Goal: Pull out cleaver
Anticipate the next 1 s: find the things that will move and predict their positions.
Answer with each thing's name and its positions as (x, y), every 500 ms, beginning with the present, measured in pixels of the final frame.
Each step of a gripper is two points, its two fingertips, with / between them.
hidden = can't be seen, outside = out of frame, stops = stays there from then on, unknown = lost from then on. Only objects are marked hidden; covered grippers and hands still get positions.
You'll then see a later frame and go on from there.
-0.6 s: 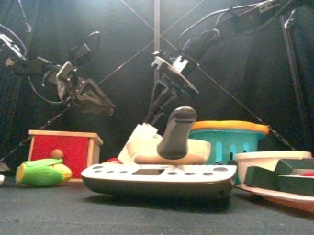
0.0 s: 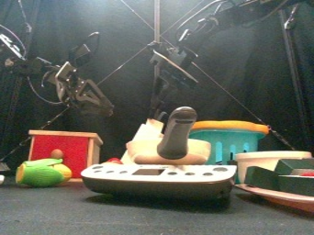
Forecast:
toy cleaver with black handle: (150, 130) (148, 122) (151, 111)
robot's right gripper: (152, 100)/(158, 102) (148, 92)/(154, 95) (153, 81)/(159, 85)

